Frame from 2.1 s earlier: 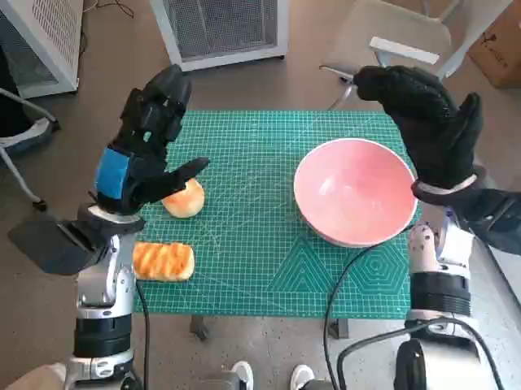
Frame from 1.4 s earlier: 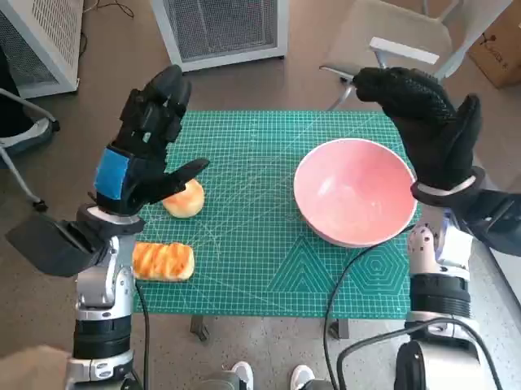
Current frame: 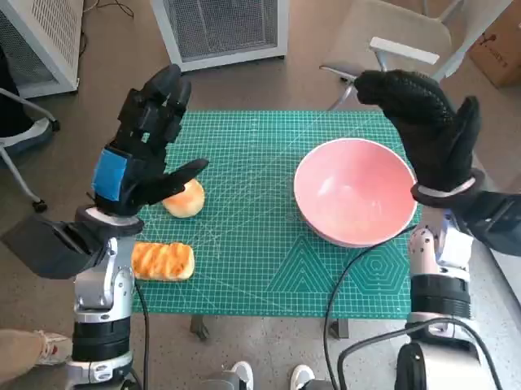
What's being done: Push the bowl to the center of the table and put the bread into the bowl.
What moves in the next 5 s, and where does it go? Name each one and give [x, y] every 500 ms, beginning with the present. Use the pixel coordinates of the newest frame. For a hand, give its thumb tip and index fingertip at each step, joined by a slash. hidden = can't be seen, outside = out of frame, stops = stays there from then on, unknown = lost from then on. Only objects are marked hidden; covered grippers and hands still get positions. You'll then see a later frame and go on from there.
left: [207, 162]/[186, 81] [206, 160]/[186, 80] [206, 161]/[185, 81] [206, 162]/[184, 82] [204, 161]/[182, 83] [204, 162]/[182, 84] [204, 162]/[182, 84] [204, 162]/[182, 84] [203, 161]/[181, 84] [201, 161]/[179, 84] [198, 163]/[176, 87]
right: [472, 97]/[357, 80] [481, 86]/[383, 78] [484, 81]/[395, 75] [484, 84]/[404, 77] [479, 91]/[426, 90] [472, 97]/[422, 97] [471, 101]/[421, 101] [471, 104]/[421, 105] [471, 108]/[422, 108] [469, 112]/[421, 113] [468, 119]/[421, 120]

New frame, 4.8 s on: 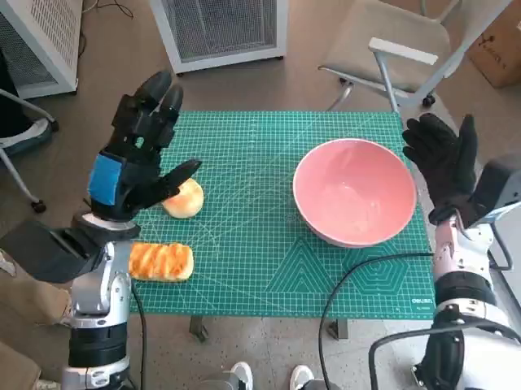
pink bowl: [355, 193] [355, 193] [355, 193] [351, 194] [342, 197] [338, 198] [333, 200] [319, 205] [312, 207] [304, 209] [293, 210]
left: [200, 162]/[178, 85] [196, 164]/[174, 87] [195, 163]/[173, 86] [193, 164]/[172, 88] [191, 166]/[170, 91] [188, 168]/[168, 93] [186, 168]/[166, 94] [182, 170]/[162, 95] [180, 171]/[159, 95] [178, 171]/[155, 97] [176, 173]/[153, 99]
right: [469, 115]/[421, 116] [467, 123]/[421, 124] [465, 126]/[420, 127] [459, 130]/[415, 131] [441, 136]/[400, 139] [431, 138]/[391, 142] [422, 139]/[383, 143] [405, 132]/[366, 136] [393, 126]/[354, 130] [383, 124]/[345, 128] [370, 119]/[332, 125]

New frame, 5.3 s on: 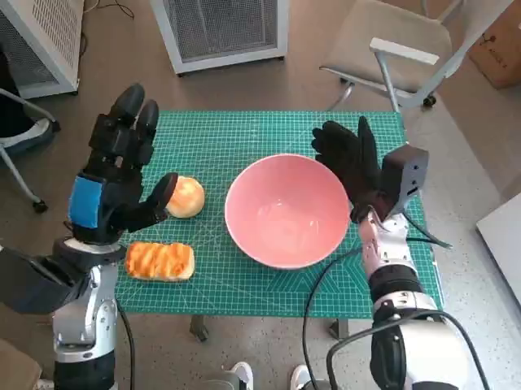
left: [175, 174]/[152, 101] [171, 177]/[147, 106] [170, 178]/[146, 106] [172, 174]/[146, 101] [173, 170]/[147, 95] [175, 168]/[148, 91] [171, 187]/[146, 92] [157, 231]/[146, 132] [154, 252]/[156, 163] [153, 267]/[168, 189] [156, 279]/[178, 207]
right: [362, 117]/[325, 124] [350, 115]/[313, 123] [351, 109]/[313, 115] [385, 94]/[319, 91] [418, 78]/[326, 67] [443, 73]/[331, 57] [445, 75]/[330, 58] [439, 77]/[326, 63] [434, 77]/[323, 65] [429, 77]/[320, 66] [428, 77]/[319, 66]

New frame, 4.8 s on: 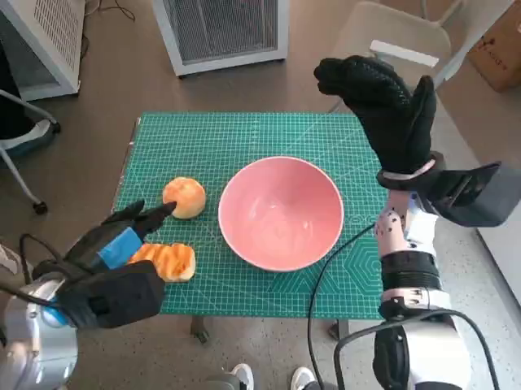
long striped bread: [160, 262] [160, 262] [160, 262] [161, 258] [156, 249] [156, 244] [155, 228] [175, 194] [223, 171] [265, 171] [276, 183]
left: [153, 276]/[175, 205] [159, 281]/[178, 212] [163, 282]/[177, 222] [164, 280]/[179, 224] [163, 272]/[174, 225] [161, 269]/[174, 218] [159, 255]/[174, 202] [176, 222]/[195, 166] [218, 198]/[244, 143] [255, 195]/[288, 144] [267, 201]/[302, 151]
right: [427, 77]/[318, 67] [430, 76]/[320, 65] [435, 74]/[322, 63] [436, 75]/[323, 63] [436, 76]/[322, 65] [434, 76]/[322, 65] [434, 76]/[321, 65] [433, 77]/[321, 66] [434, 78]/[322, 68] [439, 82]/[326, 70] [443, 88]/[330, 74]

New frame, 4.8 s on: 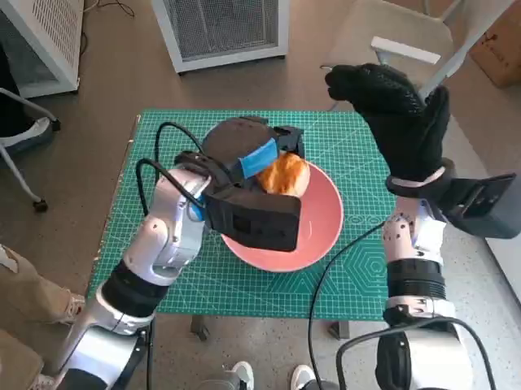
long striped bread: [277, 175] [276, 196] [275, 216] [274, 237] [278, 230] [282, 223] stops
left: [267, 199]/[301, 150] [268, 204]/[302, 152] [269, 208]/[303, 155] [270, 213]/[304, 157] [266, 210]/[301, 147] [262, 207]/[297, 137] [232, 199]/[281, 123] [186, 185]/[205, 95] [159, 195]/[178, 106] [167, 203]/[183, 123] [174, 212]/[188, 139]

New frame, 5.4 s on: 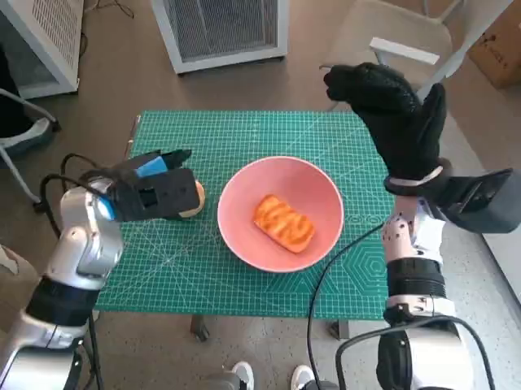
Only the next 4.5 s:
round bread bun: [183, 197] hidden hidden hidden hidden hidden [183, 195] [180, 191] [177, 187] [172, 181]
left: [181, 219]/[191, 152] [185, 221]/[195, 160] [191, 224]/[199, 166] [196, 224]/[204, 169] [196, 221]/[206, 171] [195, 218]/[206, 174] [193, 214]/[205, 180] [190, 210]/[202, 176] [186, 206]/[199, 172] [181, 202]/[195, 169]

